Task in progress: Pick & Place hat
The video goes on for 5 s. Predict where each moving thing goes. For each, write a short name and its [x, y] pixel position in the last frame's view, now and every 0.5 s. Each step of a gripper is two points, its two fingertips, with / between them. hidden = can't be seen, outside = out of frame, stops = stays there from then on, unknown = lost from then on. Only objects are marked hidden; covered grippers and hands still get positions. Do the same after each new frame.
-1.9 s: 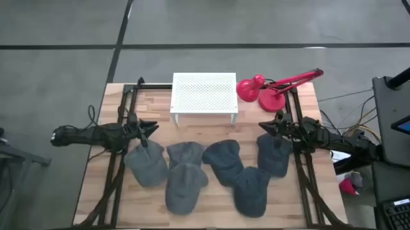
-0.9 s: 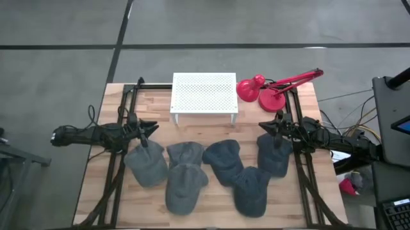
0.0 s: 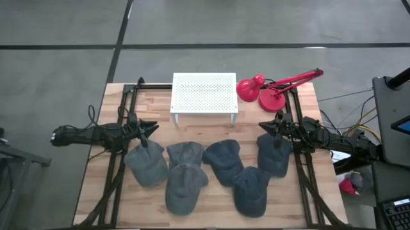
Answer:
dark blue baseball cap: [274, 155] [274, 155] [274, 155] [274, 155] [274, 155] [274, 155] [274, 155] [272, 154] [269, 152] [268, 150] [263, 144]
robot's right gripper: [259, 124]/[259, 124] [261, 120]/[261, 120] [263, 128]/[263, 128] [282, 135]/[282, 135] [281, 138]/[281, 138] [276, 141]/[279, 139] [272, 141]/[280, 138] [268, 146]/[279, 144] [257, 151]/[268, 151] [261, 146]/[264, 146] [261, 140]/[261, 140]

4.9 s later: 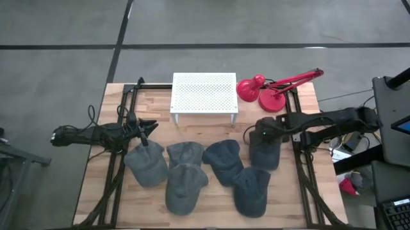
dark blue baseball cap: [265, 147] [254, 134] [230, 107] [228, 102] [226, 97] [224, 92] stops
robot's right gripper: [259, 142]/[260, 142] [251, 126]/[251, 126] [227, 100]/[227, 100] [219, 85]/[219, 85] [220, 82]/[221, 82] [219, 84]/[219, 84] [218, 85]/[219, 84] [217, 86]/[220, 84] stops

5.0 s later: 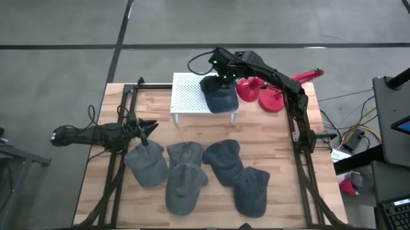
robot's right gripper: [214, 84]/[219, 82] [199, 89]/[203, 86] [199, 93]/[202, 91] [202, 90]/[205, 88] [205, 89]/[207, 87] [208, 88]/[210, 87] [208, 87]/[210, 86] [210, 83]/[212, 82] [224, 106]/[226, 105] [239, 153]/[241, 153] [262, 186]/[264, 185]

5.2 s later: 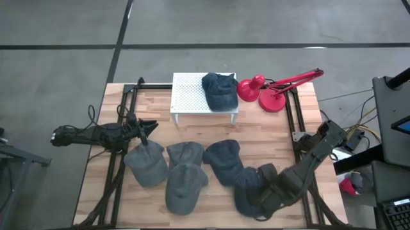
dark blue baseball cap: [251, 191] [251, 191] [251, 191] [250, 192] [251, 193] [246, 183] [231, 141] [225, 101] [224, 77] [218, 78] [219, 82]
robot's right gripper: [263, 193]/[266, 192] [256, 195]/[265, 193] [249, 191]/[262, 189] [247, 190]/[257, 190] [251, 190]/[255, 190] [256, 188]/[256, 188] [234, 141]/[234, 141] [233, 91]/[233, 91] [227, 76]/[227, 76] [223, 74]/[224, 74] [223, 78]/[223, 78]

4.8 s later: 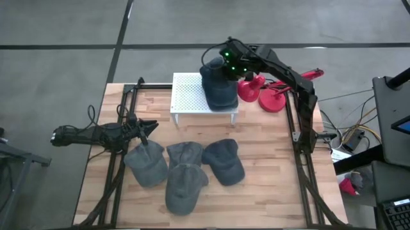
robot's right gripper: [222, 77]/[222, 77] [223, 79]/[224, 79] [225, 80]/[226, 80] [225, 82]/[225, 82] [222, 82]/[225, 82] [220, 81]/[224, 81] [223, 76]/[226, 76] [227, 107]/[228, 107] [231, 145]/[234, 143] [235, 157]/[242, 152] [226, 161]/[236, 155]

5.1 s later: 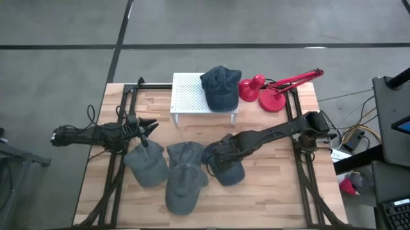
dark blue baseball cap: [224, 161] [224, 161] [227, 162] [229, 163] [230, 165] [224, 158] [219, 131] [218, 105] [220, 93] [222, 81] [222, 79]
robot's right gripper: [227, 161]/[237, 155] [224, 162]/[234, 157] [225, 163]/[234, 159] [232, 163]/[235, 161] [232, 166]/[232, 165] [230, 159]/[230, 159] [223, 128]/[223, 128] [229, 95]/[229, 95] [228, 76]/[228, 76] stops

